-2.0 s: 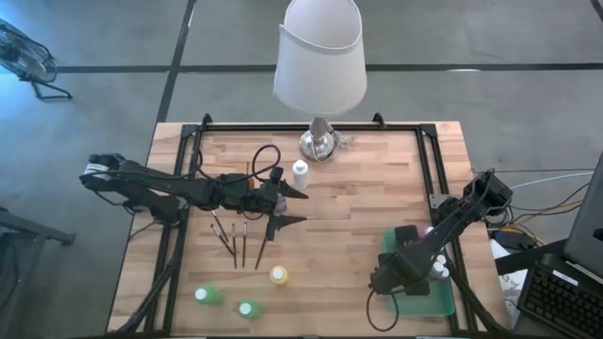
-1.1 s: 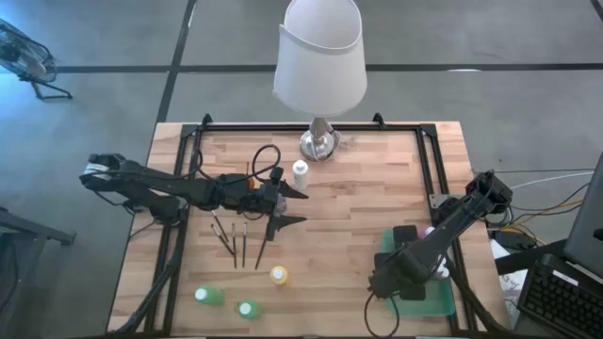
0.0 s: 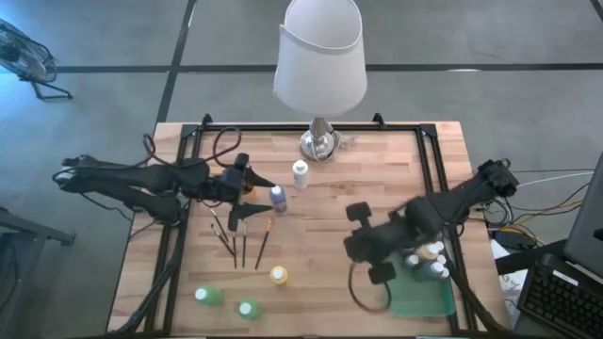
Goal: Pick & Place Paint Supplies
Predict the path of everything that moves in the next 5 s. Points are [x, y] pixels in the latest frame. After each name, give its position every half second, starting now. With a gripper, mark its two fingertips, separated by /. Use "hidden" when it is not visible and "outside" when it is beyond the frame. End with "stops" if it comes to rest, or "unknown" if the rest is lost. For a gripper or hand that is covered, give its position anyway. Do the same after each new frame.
white paint bottle: [301, 175] [301, 175] [301, 175] [301, 175] [301, 175] [301, 175] [303, 177] [305, 178] [313, 183] [343, 201] [372, 219]
robot's left gripper: [275, 185]/[273, 206] [268, 176]/[269, 197] [268, 177]/[270, 198] [269, 171]/[272, 191] stops
robot's right gripper: [349, 249]/[349, 249] [346, 229]/[346, 229] [342, 197]/[342, 197] [317, 180]/[317, 180] [305, 174]/[305, 168] [301, 169]/[304, 157] [297, 170]/[300, 158] [298, 168]/[299, 162] [307, 175]/[308, 169] [341, 197]/[340, 190] [382, 216]/[382, 209]

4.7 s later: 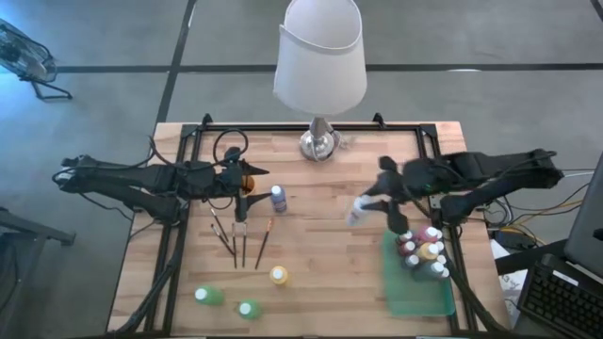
white paint bottle: [359, 210] [380, 225] [393, 233] [397, 235] stops
robot's right gripper: [361, 206]/[360, 198] [390, 223]/[389, 216] [399, 228]/[397, 221] [402, 230]/[401, 223] [403, 233]/[402, 225] [397, 236]/[396, 228] [395, 234]/[395, 227] [396, 234]/[395, 226] [398, 239]/[397, 225] [399, 237]/[397, 222] [397, 221]/[397, 206]

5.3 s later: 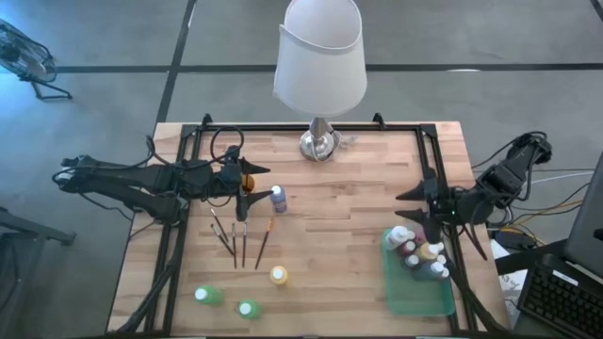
robot's left gripper: [270, 170]/[273, 190] [270, 170]/[273, 190] [270, 170]/[273, 190] [270, 170]/[273, 190] [270, 170]/[273, 190] [270, 170]/[273, 190] [268, 164]/[274, 183] [252, 157]/[262, 172] [254, 163]/[268, 171] [257, 175]/[273, 183] [258, 202]/[275, 208]
robot's right gripper: [395, 212]/[396, 200] [385, 207]/[387, 196] [382, 202]/[383, 196] [416, 184]/[416, 184] [428, 181]/[428, 181] stops

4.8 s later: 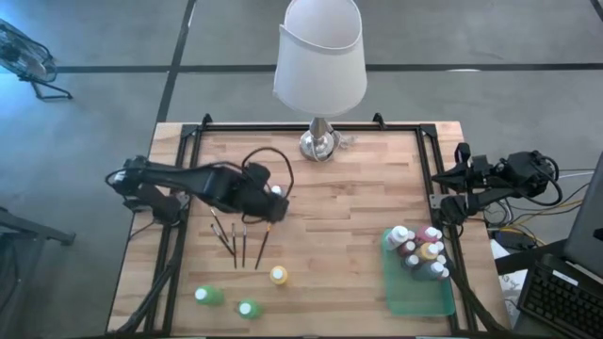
robot's left gripper: [259, 191]/[275, 198] [253, 210]/[270, 215] [248, 215]/[265, 220] [261, 212]/[276, 220] [265, 216]/[278, 222] [266, 217]/[278, 223] [266, 220]/[279, 225] [267, 218]/[279, 223] [267, 216]/[280, 222] [266, 214]/[277, 218] [267, 216]/[274, 219]

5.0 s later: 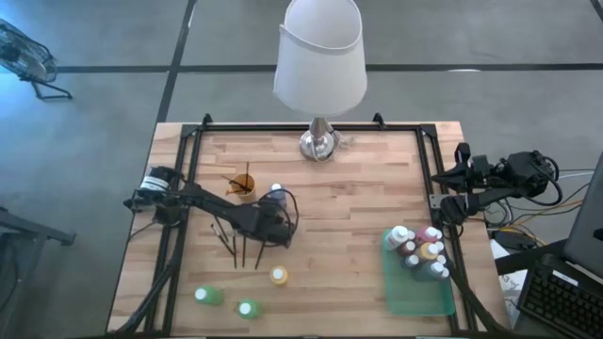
orange-tipped paintbrush: [264, 244] [264, 244] [262, 243] [261, 245] [264, 229] [259, 199] [254, 177] [254, 165] [248, 162] [243, 167] [243, 173]
robot's left gripper: [267, 216]/[274, 219] [268, 218]/[272, 220] [270, 219]/[271, 220] [275, 222]/[276, 223] [290, 212]/[291, 212] [271, 173]/[272, 173] [248, 156]/[248, 156] [278, 150]/[278, 150] [245, 142]/[245, 142] [244, 150]/[244, 150] [245, 156]/[245, 156]

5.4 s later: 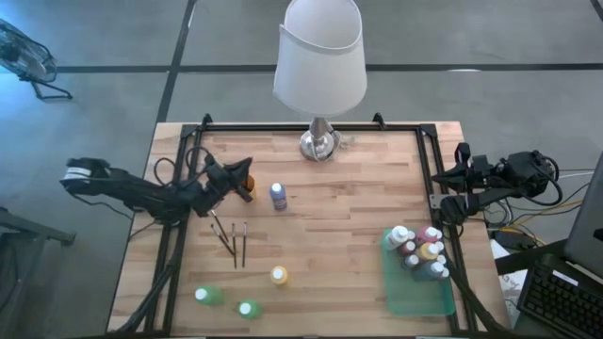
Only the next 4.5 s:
robot's left gripper: [251, 159]/[251, 159] [255, 162]/[256, 162] [253, 158]/[257, 161] [257, 144]/[262, 150] [267, 136]/[272, 143] [272, 140]/[277, 147] [275, 171]/[278, 178] [268, 193]/[271, 201] [264, 204]/[267, 212] [266, 224]/[268, 231]

